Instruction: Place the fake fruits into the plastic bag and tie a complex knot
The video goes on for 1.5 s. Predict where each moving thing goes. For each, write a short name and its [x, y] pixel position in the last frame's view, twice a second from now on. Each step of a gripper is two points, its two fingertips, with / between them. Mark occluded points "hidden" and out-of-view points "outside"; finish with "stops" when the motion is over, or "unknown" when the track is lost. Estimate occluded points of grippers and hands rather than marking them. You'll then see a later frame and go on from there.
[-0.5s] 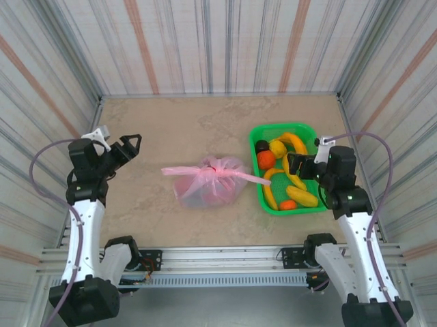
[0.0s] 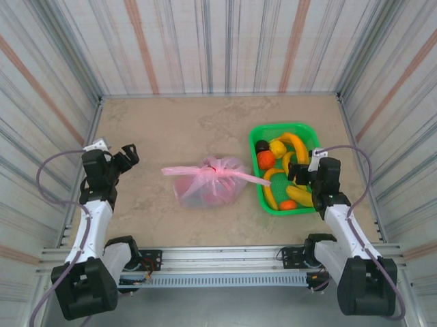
robot's left gripper: [115, 158]/[134, 146] [115, 161]/[137, 152] [129, 155]/[153, 153] [132, 156]/[154, 155]
robot's right gripper: [289, 163]/[312, 165] [286, 159]/[307, 159] [287, 150]/[308, 150] [288, 150]/[310, 151]

